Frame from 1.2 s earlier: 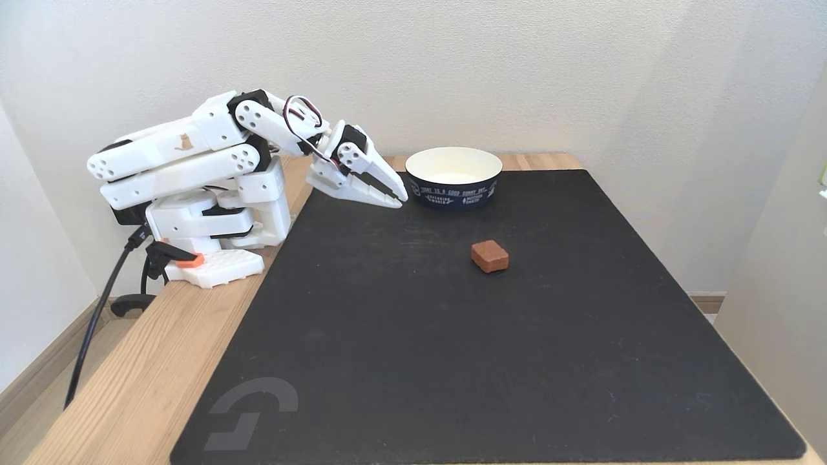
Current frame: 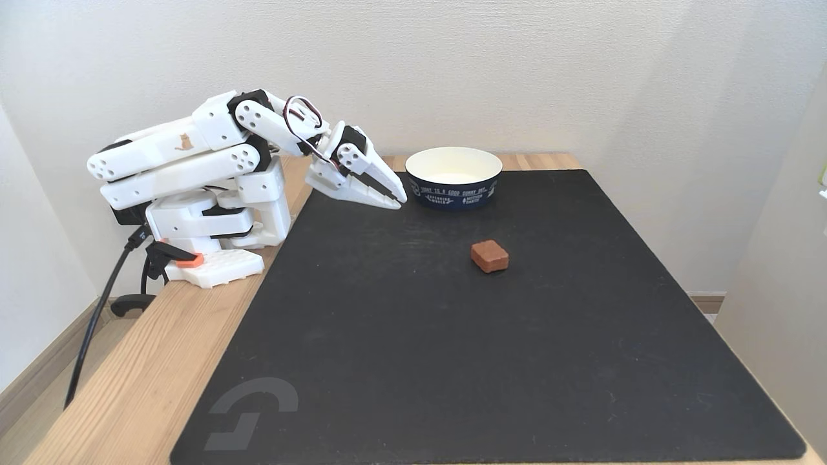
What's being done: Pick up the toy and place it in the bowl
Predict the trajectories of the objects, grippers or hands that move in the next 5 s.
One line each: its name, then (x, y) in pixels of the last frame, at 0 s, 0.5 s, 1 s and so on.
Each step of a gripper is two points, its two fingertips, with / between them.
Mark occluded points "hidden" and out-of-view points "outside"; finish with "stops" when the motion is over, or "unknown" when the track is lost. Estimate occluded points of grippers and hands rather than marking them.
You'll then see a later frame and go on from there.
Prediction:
brown toy block: (490, 256) (490, 256) (490, 256) (490, 256) (490, 256) (490, 256) (500, 202) (507, 143) (470, 141) (438, 189) (438, 189)
white robot gripper: (399, 207)/(406, 200) (399, 208)/(414, 191) (406, 217)/(444, 177) (427, 239)/(485, 207) (455, 252)/(508, 234) (468, 266)/(515, 250) (483, 214)/(519, 197) (494, 154)/(518, 136) (461, 142)/(485, 132) (478, 129)/(488, 124) (424, 195)/(432, 189)

